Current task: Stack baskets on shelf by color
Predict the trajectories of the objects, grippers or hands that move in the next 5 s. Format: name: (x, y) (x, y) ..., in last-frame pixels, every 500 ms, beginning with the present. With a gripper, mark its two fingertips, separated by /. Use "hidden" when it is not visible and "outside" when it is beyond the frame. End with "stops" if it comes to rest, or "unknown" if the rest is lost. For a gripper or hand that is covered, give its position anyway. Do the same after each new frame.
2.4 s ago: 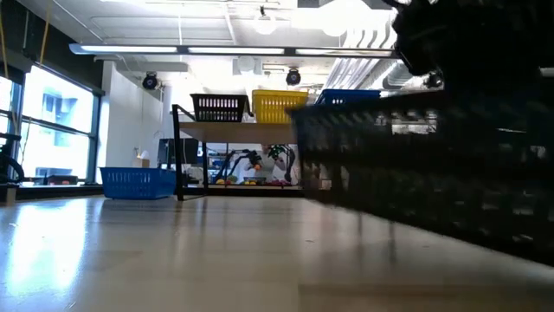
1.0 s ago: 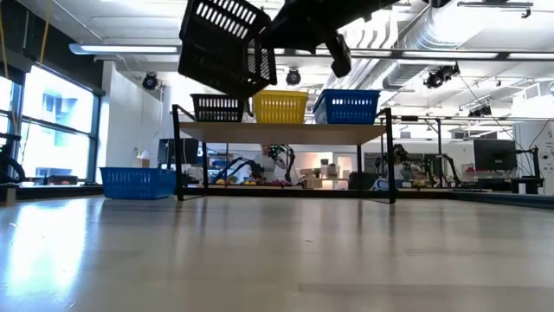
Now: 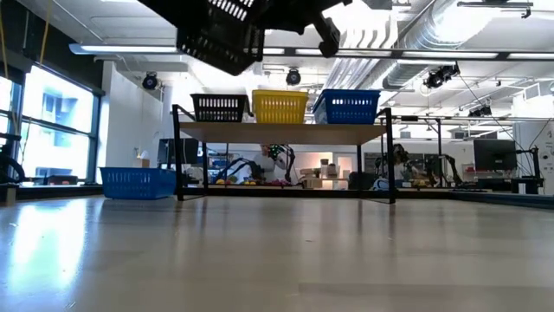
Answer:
black plastic basket: (222, 28) (220, 27) (213, 20) (208, 14) (205, 8) (202, 2) (211, 8) (220, 29) (224, 56) (226, 79) (223, 90)
robot's left gripper: (209, 31)/(202, 41) (207, 39)/(200, 48) (202, 45)/(197, 52) (200, 45)/(199, 45) (192, 37)/(192, 37) (199, 14)/(199, 14) (209, 0)/(209, 0) (219, 17)/(219, 17) (225, 39)/(225, 39) (219, 73)/(219, 73) (217, 84)/(217, 84)
robot's right gripper: (254, 21)/(254, 21) (253, 21)/(253, 21) (250, 4)/(250, 4) (250, 6)/(250, 6) outside/(260, 9) outside outside outside outside outside outside

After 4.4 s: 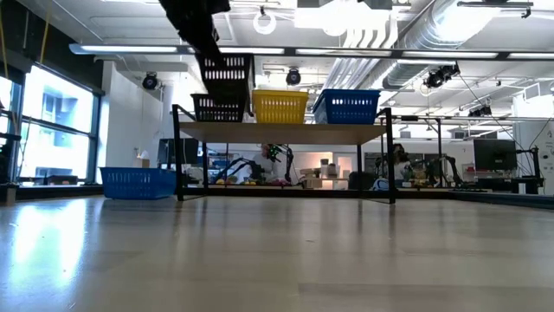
black plastic basket: (227, 77) (224, 88) (221, 99) (220, 104) (219, 108) stops
robot's left gripper: (222, 67)/(222, 67) (216, 83)/(216, 83) (217, 90)/(217, 89) (212, 92)/(211, 92) (206, 81)/(204, 81) (158, 72)/(153, 66) (123, 111)/(116, 116) (127, 126)/(119, 134) (128, 142)/(115, 149) (126, 156)/(111, 164) (127, 167)/(112, 176)
robot's right gripper: outside outside outside outside outside outside outside outside/(311, 8) (313, 4)/(316, 16) stops

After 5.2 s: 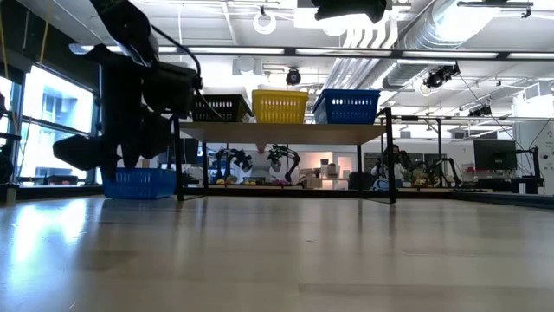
blue plastic basket: (139, 183) (138, 183) (128, 170) (119, 148) (110, 119) (109, 83) (171, 43) (211, 39) (220, 29) (219, 24) (211, 33)
robot's left gripper: (127, 171)/(112, 180) (120, 178)/(117, 180) (94, 171)/(94, 171) (96, 149)/(96, 149) (67, 117)/(67, 117) (63, 78)/(63, 78) (149, 52)/(149, 52) (197, 52)/(197, 52) (195, 42)/(195, 42) (191, 36)/(191, 36) (175, 41)/(175, 41)
robot's right gripper: (314, 5)/(316, 16) (314, 5)/(316, 16) (314, 4)/(316, 16) (313, 4)/(316, 17) (314, 0)/(317, 15) outside/(318, 16) (308, 21)/(315, 34) (293, 22)/(301, 33) outside outside outside

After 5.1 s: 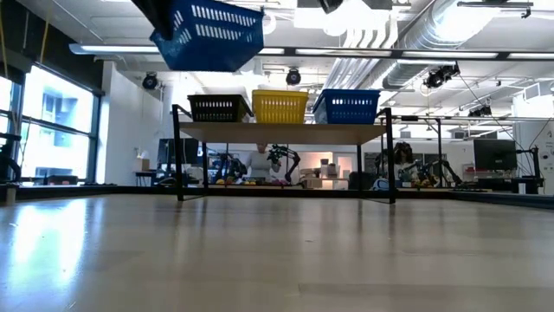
blue plastic basket: (209, 35) (197, 19) (209, 9) (212, 10) (225, 21) (249, 36) (276, 27) (310, 23) (346, 46) (361, 63) (360, 67)
robot's left gripper: (167, 41)/(167, 41) (147, 27)/(147, 27) (159, 24)/(159, 24) (162, 23)/(162, 23) (178, 18)/(170, 21) (186, 17)/(162, 23) (183, 17)/(164, 24) (186, 32)/(175, 33) (195, 41)/(192, 39) (197, 41)/(198, 39) (201, 42)/(203, 40)
robot's right gripper: outside outside/(284, 17) (268, 4)/(282, 23) (263, 17)/(276, 34) (272, 34)/(273, 34) (283, 51)/(283, 51) (304, 31)/(304, 31) (324, 16)/(324, 16) (349, 37)/(349, 37) (353, 46)/(353, 46) (349, 51)/(349, 51)

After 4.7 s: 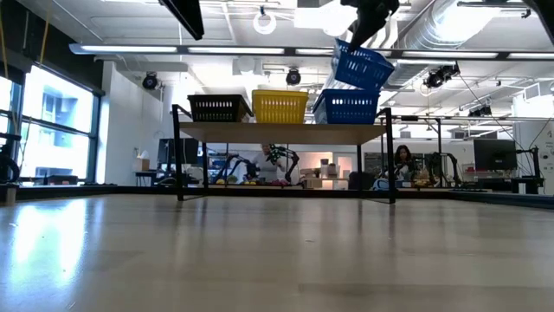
blue plastic basket: (361, 66) (360, 70) (357, 79) (353, 80) (352, 88) (351, 95) (351, 101) stops
robot's left gripper: (200, 40)/(202, 38) (201, 45)/(204, 44) (201, 50)/(204, 49) (201, 50)/(204, 49) (201, 50)/(203, 49) (201, 50)/(202, 49) (201, 51)/(202, 50) (201, 53)/(202, 55) (186, 34)/(188, 36) (183, 27)/(183, 29) (183, 27)/(183, 29)
robot's right gripper: (351, 51)/(351, 51) (349, 55)/(349, 55) (347, 63)/(347, 63) (342, 61)/(342, 61) (344, 61)/(344, 61) (343, 60)/(341, 61) (347, 59)/(347, 61) (352, 65)/(356, 66) (358, 70)/(362, 71) (390, 98)/(396, 98) (381, 104)/(387, 104)

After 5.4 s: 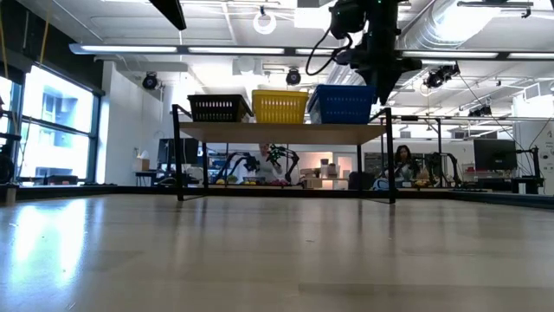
yellow plastic basket: hidden hidden hidden hidden hidden hidden hidden (1, 158) (11, 173) (68, 117) (162, 57)
robot's left gripper: (183, 28)/(182, 29) (177, 28)/(175, 23) (143, 18)/(149, 7) (74, 19)/(87, 6) outside outside outside outside outside (29, 119)/(30, 119) (158, 81)/(158, 81)
robot's right gripper: (375, 104)/(381, 105) (385, 88)/(391, 88) (372, 62)/(376, 65) (368, 48)/(370, 51) (368, 47)/(370, 50) (368, 46)/(369, 50) (368, 46)/(369, 50) (367, 46)/(369, 50) (367, 46)/(368, 50) (365, 46)/(367, 50) (360, 45)/(362, 49)

